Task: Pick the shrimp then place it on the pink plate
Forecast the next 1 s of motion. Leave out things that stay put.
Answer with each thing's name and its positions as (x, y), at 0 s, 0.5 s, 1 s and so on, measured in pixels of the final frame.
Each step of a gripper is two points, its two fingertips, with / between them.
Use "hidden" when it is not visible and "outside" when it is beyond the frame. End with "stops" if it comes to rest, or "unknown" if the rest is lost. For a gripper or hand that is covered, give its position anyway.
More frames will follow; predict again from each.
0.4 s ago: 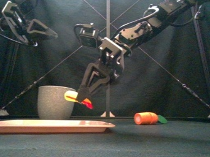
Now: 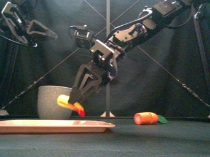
yellow and red toy shrimp: (70, 105) (68, 120) (68, 120)
right gripper: (70, 103)/(73, 104) (70, 100)/(76, 105) (96, 70)/(97, 77)

